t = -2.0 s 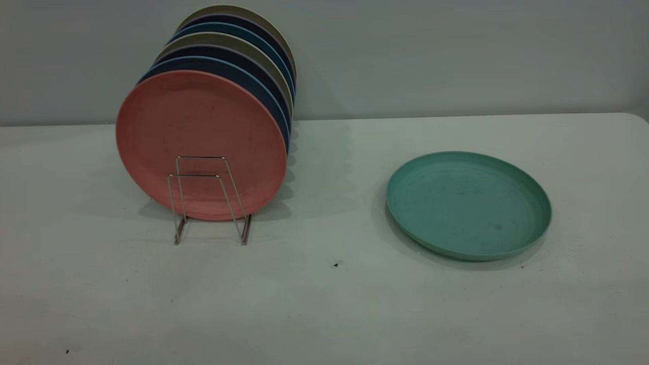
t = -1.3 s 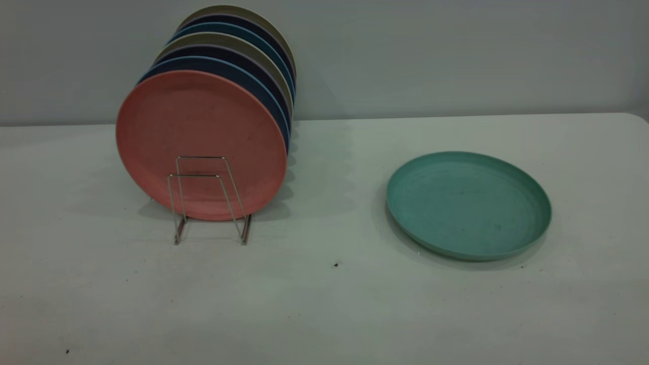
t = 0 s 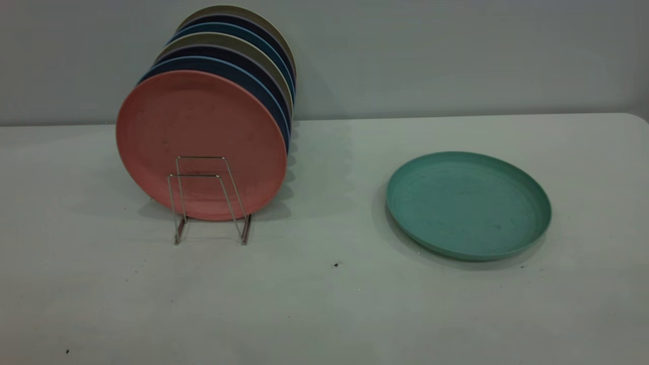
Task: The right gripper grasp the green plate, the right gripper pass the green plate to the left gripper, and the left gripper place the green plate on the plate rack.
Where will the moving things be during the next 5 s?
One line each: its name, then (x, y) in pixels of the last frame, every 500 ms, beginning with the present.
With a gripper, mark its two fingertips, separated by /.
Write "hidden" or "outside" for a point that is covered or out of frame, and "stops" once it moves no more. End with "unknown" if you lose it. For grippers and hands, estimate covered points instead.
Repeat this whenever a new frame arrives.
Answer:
green plate: (469, 205) (469, 205) (469, 205) (469, 205) (469, 205) (463, 205) (475, 212) (435, 209) (383, 204) (306, 210) (228, 215)
robot's left gripper: outside outside outside outside outside outside outside (85, 158)/(113, 141) (158, 182)/(181, 164) (163, 184)/(185, 167) (160, 180)/(167, 176)
robot's right gripper: outside outside (569, 136)/(604, 144) (541, 187)/(567, 199) (533, 203)/(554, 218) (515, 209)/(528, 219) (535, 212)/(536, 212) (531, 157)/(532, 158) (450, 173)/(451, 173) (344, 167)/(345, 167) (349, 162)/(363, 169)

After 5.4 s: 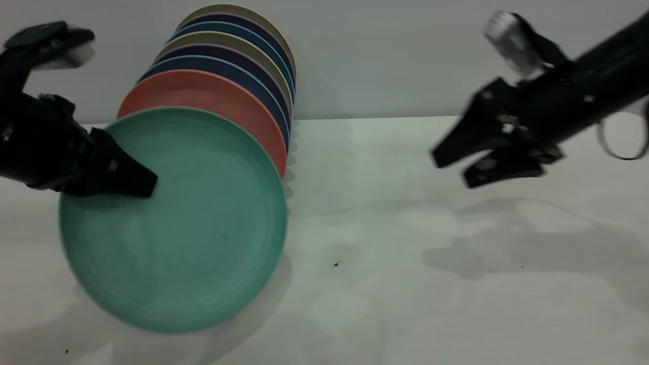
green plate: (172, 219) (138, 151) (129, 84) (153, 78) (170, 107) (180, 130) (190, 153) (194, 162) stops
robot's left gripper: (145, 181)/(152, 183) (147, 156)/(144, 165) (147, 21)/(145, 31) (162, 34)/(160, 43) (178, 68)/(177, 76) (186, 94)/(182, 113) (186, 36)/(182, 74) outside outside/(12, 80) outside outside
robot's right gripper: (434, 159)/(460, 179) (485, 175)/(509, 189) (487, 175)/(510, 188) (487, 176)/(511, 189) (487, 177)/(511, 189) (488, 177)/(511, 189) (488, 177)/(511, 189) (482, 163)/(505, 174) (545, 94)/(586, 76) outside outside

